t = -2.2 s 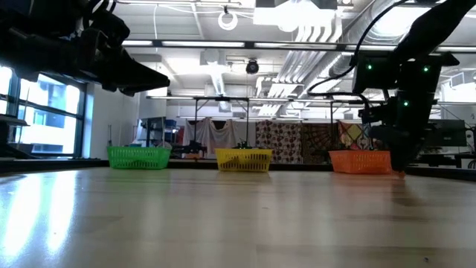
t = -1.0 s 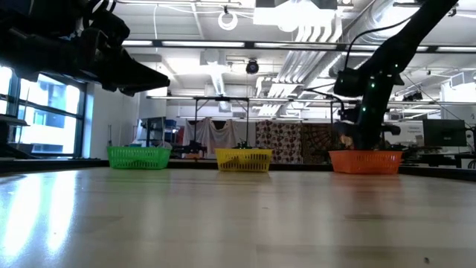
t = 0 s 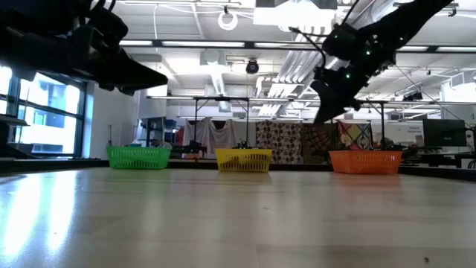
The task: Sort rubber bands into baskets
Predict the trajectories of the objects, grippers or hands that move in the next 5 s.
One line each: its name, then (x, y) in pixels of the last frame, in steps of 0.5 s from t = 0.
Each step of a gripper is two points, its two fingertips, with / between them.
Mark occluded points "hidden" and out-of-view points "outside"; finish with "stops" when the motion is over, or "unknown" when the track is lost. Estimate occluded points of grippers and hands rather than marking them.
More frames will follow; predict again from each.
black looped cable: hidden hidden hidden hidden hidden hidden (12, 130) (104, 99) (144, 96) (149, 108) (144, 117)
robot's left gripper: (167, 81)/(166, 79) (152, 90)/(151, 90) (46, 78)/(37, 72) outside outside outside outside (110, 79)/(110, 79) (144, 77)/(144, 77) (153, 95)/(153, 95) (144, 107)/(144, 107)
robot's right gripper: (316, 125)/(317, 125) (290, 110)/(290, 111) (294, 105)/(294, 105) stops

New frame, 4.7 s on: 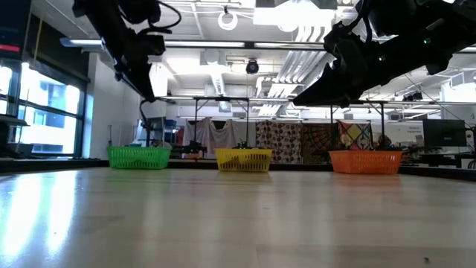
black looped cable: (150, 114) (140, 118) (134, 121) (136, 133) (139, 144) (140, 151) hidden hidden hidden hidden hidden
robot's left gripper: (152, 101)/(152, 101) (140, 108)/(140, 108) (134, 110)/(134, 110) (136, 134)/(136, 134) (139, 139)/(139, 140) (144, 134)/(147, 135) (170, 97)/(173, 97) (179, 68)/(180, 66) (175, 58)/(175, 58) (169, 48)/(169, 48) (174, 46)/(174, 46)
robot's right gripper: (295, 103)/(295, 103) (295, 103)/(295, 103) (295, 103)/(295, 103) (295, 103)/(295, 103) (295, 103)/(295, 103) (295, 103)/(295, 103) (295, 104)/(295, 104) (292, 105)/(292, 105) (286, 92)/(286, 92) (291, 70)/(291, 70) (317, 66)/(317, 66)

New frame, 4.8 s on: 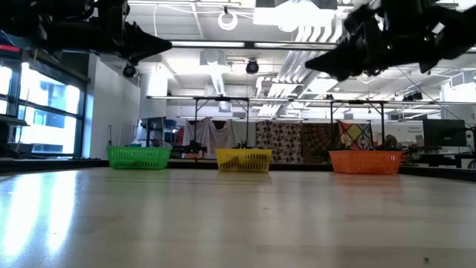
robot's left gripper: (172, 45)/(172, 45) (177, 43)/(177, 43) (179, 49)/(179, 49) (153, 53)/(153, 53) (136, 58)/(136, 58) (128, 58)/(128, 58) (128, 60)/(128, 60) (129, 86)/(129, 86) stops
robot's right gripper: (305, 64)/(305, 64) (337, 69)/(337, 69) (350, 83)/(350, 83) (360, 79)/(360, 79) (363, 83)/(363, 83) (362, 84)/(362, 84) (366, 72)/(366, 72) (361, 93)/(361, 94) (360, 97)/(360, 97) stops

